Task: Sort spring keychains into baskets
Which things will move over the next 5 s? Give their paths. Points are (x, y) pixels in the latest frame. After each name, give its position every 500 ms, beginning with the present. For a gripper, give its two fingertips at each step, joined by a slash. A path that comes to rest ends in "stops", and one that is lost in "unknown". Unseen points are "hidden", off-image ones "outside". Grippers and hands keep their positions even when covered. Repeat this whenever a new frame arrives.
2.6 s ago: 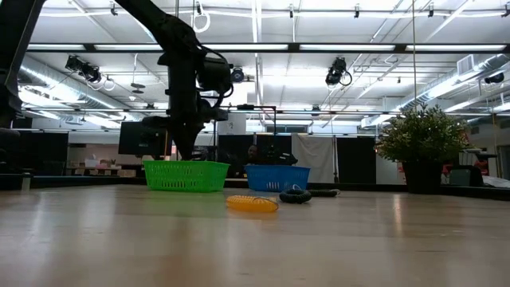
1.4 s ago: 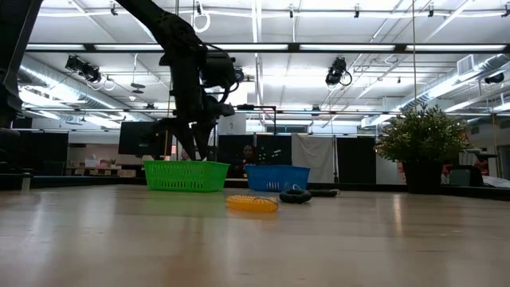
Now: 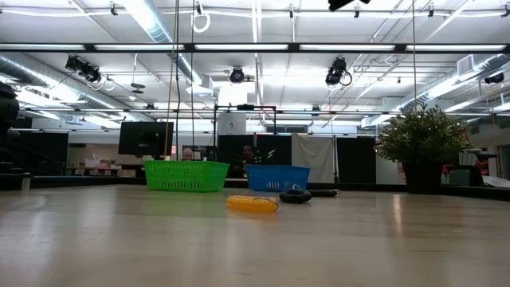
robot's right gripper: (329, 5)/(330, 11) (327, 52)/(326, 58) (326, 123)/(321, 127) (337, 167)/(327, 167) (334, 192)/(324, 191) (329, 197)/(325, 196) (331, 175)/(331, 175) (336, 69)/(336, 69) outside outside outside

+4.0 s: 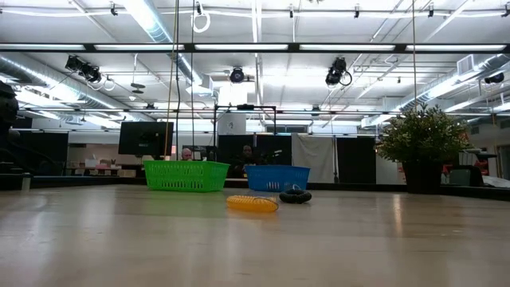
black spring keychain: hidden hidden hidden hidden hidden hidden hidden hidden hidden (192, 6) (190, 41)
robot's left gripper: outside outside outside outside outside outside outside outside outside (188, 1)/(189, 0) (187, 37)/(188, 36)

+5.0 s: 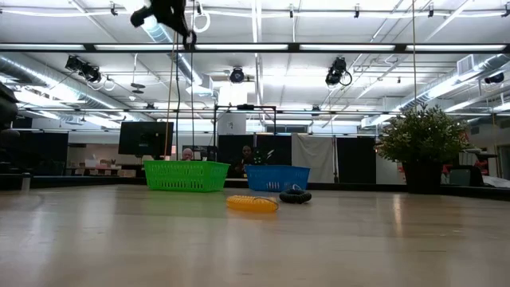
black spring keychain: (190, 41) (189, 85) (189, 130) hidden hidden hidden hidden hidden hidden hidden hidden
robot's left gripper: (187, 37)/(188, 36) (194, 82)/(195, 81) (189, 126)/(190, 126) (185, 154)/(186, 154) (185, 159)/(186, 159) (184, 159)/(185, 159) (182, 169)/(183, 169) (180, 169)/(186, 168) (182, 161)/(194, 160) (204, 93)/(213, 91) outside

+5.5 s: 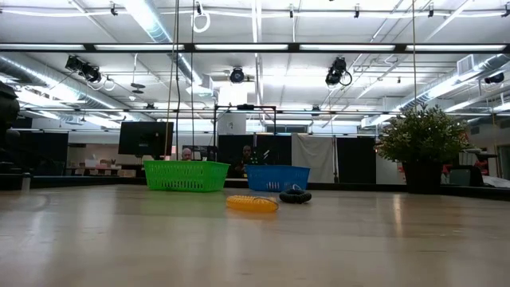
black spring keychain: (295, 196) (295, 196) (295, 196) (295, 196) (295, 196) (295, 196) (295, 196) (296, 195) (296, 135) hidden hidden
robot's right gripper: outside outside (308, 10)/(311, 25) (295, 46)/(294, 59) (295, 126)/(282, 133) (300, 173)/(283, 174) (315, 199)/(303, 198) (313, 195)/(312, 195) (314, 142)/(314, 142) (306, 16)/(306, 16) outside

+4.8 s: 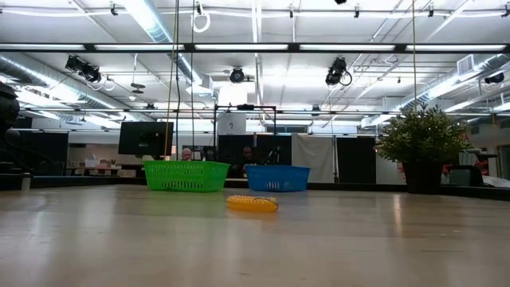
black spring keychain: hidden hidden hidden hidden hidden hidden hidden hidden hidden (199, 28) (202, 74)
robot's left gripper: outside outside outside outside outside outside outside outside outside (206, 20)/(207, 19) (195, 77)/(196, 77)

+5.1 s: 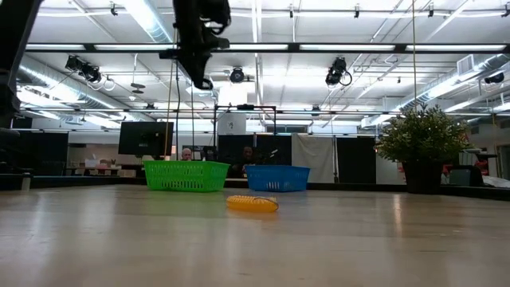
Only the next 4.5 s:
black spring keychain: (204, 83) (213, 104) (209, 138) hidden hidden hidden hidden hidden hidden hidden
robot's left gripper: (199, 85)/(200, 84) (210, 105)/(211, 105) (202, 139)/(203, 139) (194, 164)/(196, 164) (190, 170)/(195, 170) (189, 150)/(201, 150) (214, 40)/(222, 32) outside outside outside

